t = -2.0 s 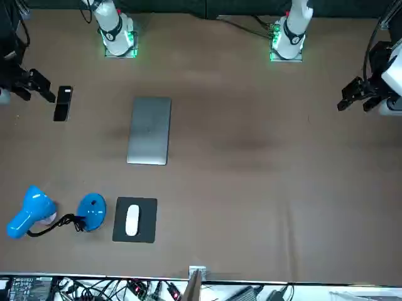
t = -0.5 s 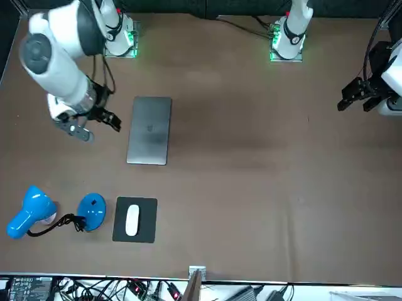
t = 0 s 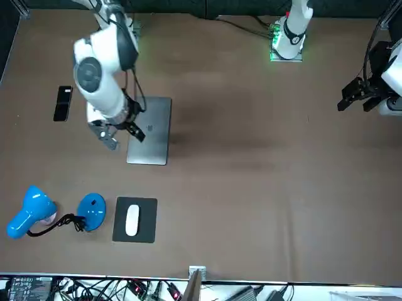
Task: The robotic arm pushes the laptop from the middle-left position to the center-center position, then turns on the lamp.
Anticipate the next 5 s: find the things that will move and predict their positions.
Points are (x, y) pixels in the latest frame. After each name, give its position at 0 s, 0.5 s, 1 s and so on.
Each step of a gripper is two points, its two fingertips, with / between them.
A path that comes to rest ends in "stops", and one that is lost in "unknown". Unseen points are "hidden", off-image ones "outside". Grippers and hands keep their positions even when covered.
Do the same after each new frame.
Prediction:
left gripper: (144, 139)/(141, 141) (169, 147)/(166, 149) (172, 153)/(168, 154) (172, 155)/(168, 156) (173, 153)/(168, 153) (173, 149)/(168, 150) (168, 147)/(163, 147) (162, 147)/(158, 147) stops

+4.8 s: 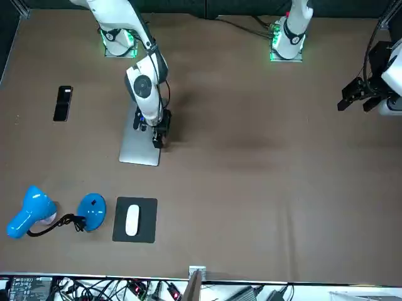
closed silver laptop: (144, 130) (143, 130) (143, 130) (138, 130) (130, 129) (122, 128) (120, 127) (119, 127) (118, 126) stops
left gripper: (161, 148)/(156, 148) (161, 147)/(156, 147) (161, 146)/(156, 146) (155, 146)/(150, 146) (146, 145)/(141, 145) (137, 144)/(132, 144) (136, 142)/(132, 142) (140, 140)/(136, 140) (144, 139)/(139, 139) (142, 135)/(138, 135) (138, 131)/(134, 131)

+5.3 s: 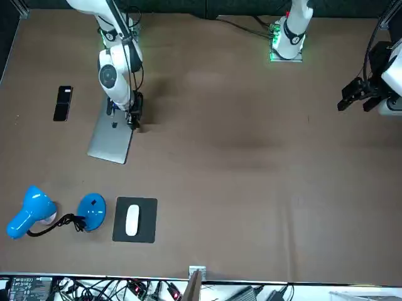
left gripper: (136, 129)/(131, 129) (131, 127)/(126, 126) (132, 133)/(127, 133) (132, 148)/(127, 149) (125, 164)/(121, 165) (114, 176)/(111, 178) (104, 189)/(101, 190) (101, 195)/(98, 197) (100, 200)/(97, 202) stops

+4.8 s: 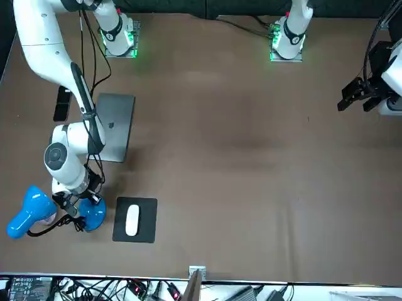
left gripper: (100, 201)/(97, 203) (100, 201)/(97, 203) (98, 202)/(95, 204) (98, 203)/(95, 205) (104, 199)/(101, 201) (112, 189)/(109, 191) (104, 172)/(102, 175) (83, 154)/(81, 157) (75, 132)/(50, 132) (67, 109)/(42, 110) (63, 93)/(40, 96)

